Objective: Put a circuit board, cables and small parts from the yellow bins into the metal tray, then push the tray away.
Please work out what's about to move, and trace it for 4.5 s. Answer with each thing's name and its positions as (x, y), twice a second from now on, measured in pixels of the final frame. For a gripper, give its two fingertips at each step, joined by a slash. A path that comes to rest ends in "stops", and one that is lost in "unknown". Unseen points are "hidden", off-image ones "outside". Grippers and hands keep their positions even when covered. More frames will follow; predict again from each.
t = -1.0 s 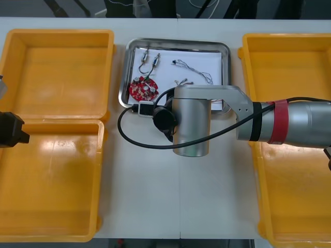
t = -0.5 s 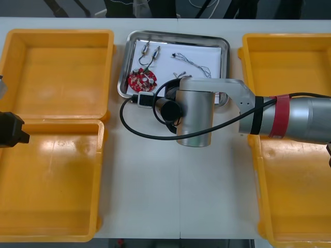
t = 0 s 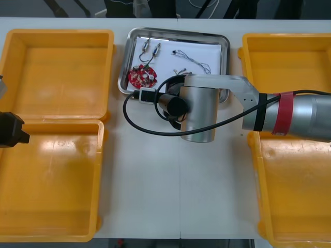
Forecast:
robot's right gripper: (169, 99)/(169, 96) (169, 102)/(170, 91) (168, 110)/(170, 94) (169, 118)/(171, 100) (192, 137)/(198, 118) (213, 129)/(224, 112) (262, 122)/(279, 112) (307, 123)/(327, 121) (326, 139)/outside (327, 144)/outside

